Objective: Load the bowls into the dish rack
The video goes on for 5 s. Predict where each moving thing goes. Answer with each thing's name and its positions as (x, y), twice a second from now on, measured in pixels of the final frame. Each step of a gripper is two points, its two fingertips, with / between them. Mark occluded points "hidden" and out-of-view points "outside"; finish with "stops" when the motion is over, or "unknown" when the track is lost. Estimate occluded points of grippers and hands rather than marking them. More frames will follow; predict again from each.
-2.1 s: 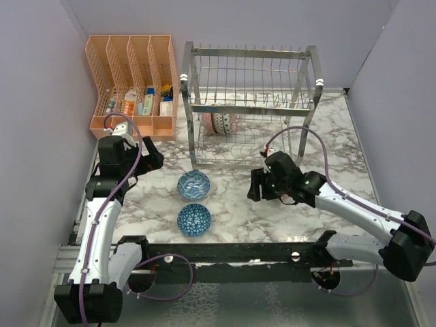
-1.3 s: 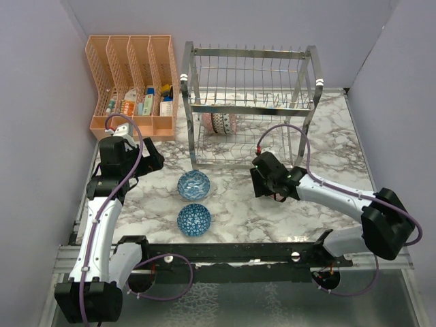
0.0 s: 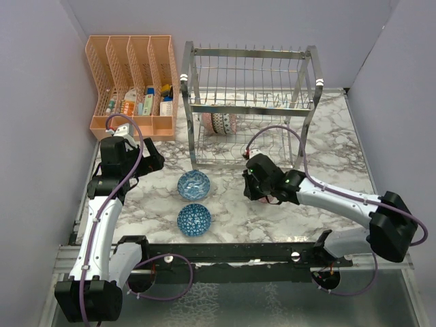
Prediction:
pale patterned bowl with pink interior: (267, 187) (243, 177) (219, 167) (214, 148) (215, 138) (211, 140) (208, 144) stops
robot's right gripper: (246, 192)/(248, 192) (216, 193)/(217, 193) (212, 166)/(212, 166) (211, 145)/(211, 145) (211, 135)/(211, 135) (209, 135)/(209, 136) (209, 135)/(209, 138) (210, 132)/(210, 135) (214, 149)/(216, 151) (196, 184)/(203, 181) (174, 200)/(186, 190)

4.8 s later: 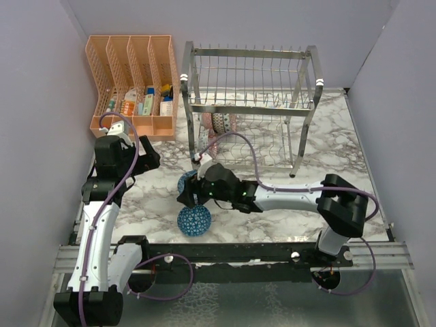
white bowl with blue floral interior: (193, 185) hidden (195, 185) (199, 185) (200, 181) (209, 185) (217, 171) (223, 153) (226, 142) stops
robot's right gripper: (178, 197)/(190, 189) (178, 200)/(189, 189) (181, 195)/(187, 189) (185, 190)/(186, 189) (186, 190)/(187, 188) (204, 189)/(204, 189) (212, 168)/(213, 168) (221, 146)/(221, 147) (224, 138)/(224, 138) (226, 134)/(225, 134) (226, 134)/(226, 135)

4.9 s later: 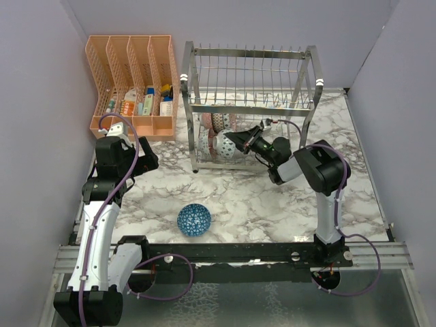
white bowl with blue floral interior: (228, 144) (222, 145) (218, 145) stops
red-patterned bowl with blue geometric interior: (194, 220) (194, 220) (194, 220) (194, 220) (194, 220) (194, 220) (194, 220) (197, 219) (200, 217) (206, 217) (215, 202)
robot's right gripper: (226, 134)/(226, 135) (221, 135)/(221, 136) (221, 136)/(221, 138) (223, 136)/(222, 140) (218, 153)/(218, 156) (201, 198)/(205, 194) (180, 242)/(187, 228) (190, 242)/(195, 228) (192, 235)/(194, 232) (197, 230)/(198, 228) (208, 210)/(209, 209)

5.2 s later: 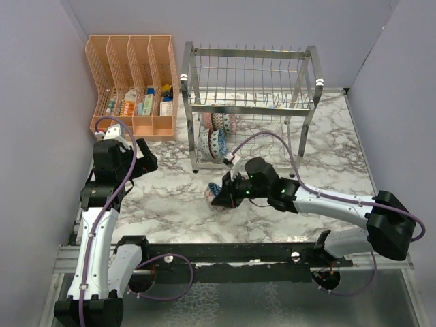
red-patterned bowl with blue geometric interior: (219, 196) (225, 181) (228, 163) (228, 152) (228, 150) (232, 148) (237, 143) (241, 141) (235, 139) (232, 142) (230, 143)
robot's right gripper: (212, 202)/(213, 201) (219, 183)/(220, 183) (226, 161)/(227, 161) (227, 150)/(227, 149) (228, 149)/(228, 148) (233, 146)/(233, 146) (239, 136)/(240, 137) (241, 135)/(242, 136) (236, 131)/(236, 131) (232, 136)/(232, 136) (232, 137)/(233, 140)

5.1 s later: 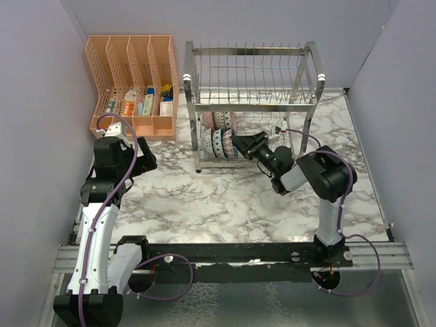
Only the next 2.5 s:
robot's right gripper: (232, 136)/(233, 140) (234, 132)/(235, 135) (228, 150)/(231, 151) (230, 178)/(239, 175) (248, 179)/(266, 172) (250, 176)/(272, 169)

